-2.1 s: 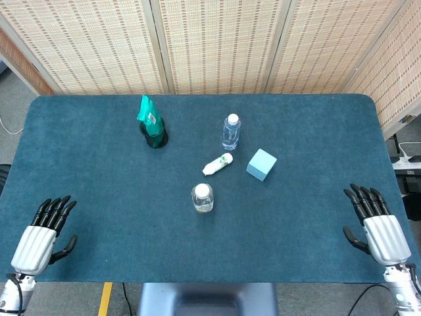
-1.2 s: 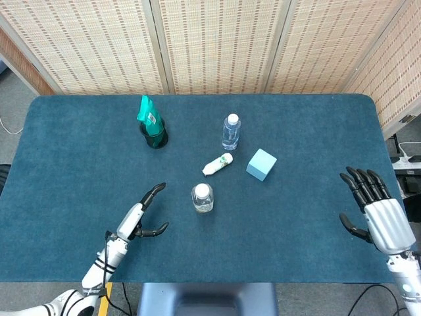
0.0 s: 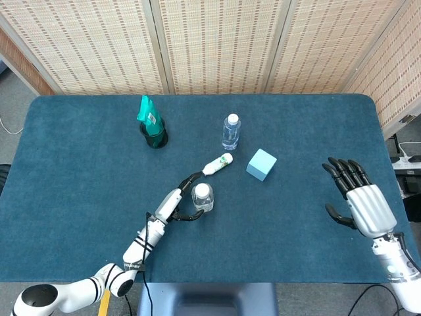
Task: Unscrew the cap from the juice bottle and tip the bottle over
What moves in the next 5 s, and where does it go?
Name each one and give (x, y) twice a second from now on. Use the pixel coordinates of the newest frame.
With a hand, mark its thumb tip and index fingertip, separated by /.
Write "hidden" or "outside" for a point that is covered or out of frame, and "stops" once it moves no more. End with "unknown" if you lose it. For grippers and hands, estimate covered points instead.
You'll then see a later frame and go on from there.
white bottle cap: (202, 190) (208, 189) (205, 188) (205, 187) (206, 189) (210, 190) (209, 190) (208, 194) (211, 200) (212, 199) (213, 190)
left robot hand: (203, 211)/(202, 173) (209, 211)/(209, 175) (210, 206)/(208, 178) (211, 207)/(205, 180) (212, 208)/(203, 183) (214, 209)/(205, 184) (214, 209)/(205, 185) (212, 213)/(206, 187) (214, 217)/(212, 191) (214, 216)/(212, 192) (215, 212)/(208, 190)
right robot hand: (326, 205)/(322, 165) (328, 204)/(324, 164) (324, 205)/(319, 165) (288, 204)/(274, 173) (255, 204)/(235, 181) (240, 203)/(222, 183) (233, 205)/(217, 184) (227, 209)/(215, 187) (224, 210)/(216, 189) (223, 209)/(213, 188) (226, 205)/(213, 182)

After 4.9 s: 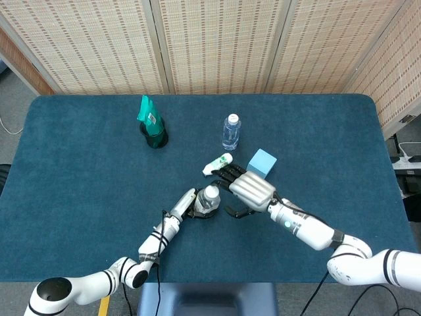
white bottle cap: (212, 192) (218, 183) (215, 183) (215, 185) (212, 185) (215, 184) (217, 186) (217, 186) (217, 187) (216, 185) (229, 227)
right robot hand: (225, 207)/(212, 184) (232, 198)/(221, 175) (231, 198)/(221, 177) (227, 198)/(218, 177) (223, 200)/(214, 177) (221, 200)/(208, 177) (228, 198)/(219, 173) (227, 200)/(215, 174) (226, 197)/(211, 172) (226, 197)/(210, 174) (226, 193)/(211, 174)

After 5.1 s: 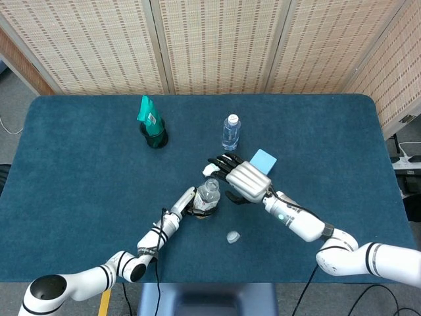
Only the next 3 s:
clear juice bottle with label: (207, 198) (200, 197) (185, 199) (177, 209) (177, 214) (177, 210) (180, 205)
white bottle cap: (233, 237) (251, 255) (255, 253) stops
left robot hand: (216, 209)/(204, 190) (204, 208)/(200, 186) (179, 210)/(187, 181) (165, 216)/(178, 182) (165, 224)/(179, 187) (170, 220)/(181, 184) (178, 213)/(185, 176)
right robot hand: (226, 192)/(211, 174) (237, 185)/(219, 161) (246, 184)/(228, 157) (252, 187)/(234, 159) (259, 187)/(241, 159) (264, 187)/(245, 159) (266, 186)/(247, 157)

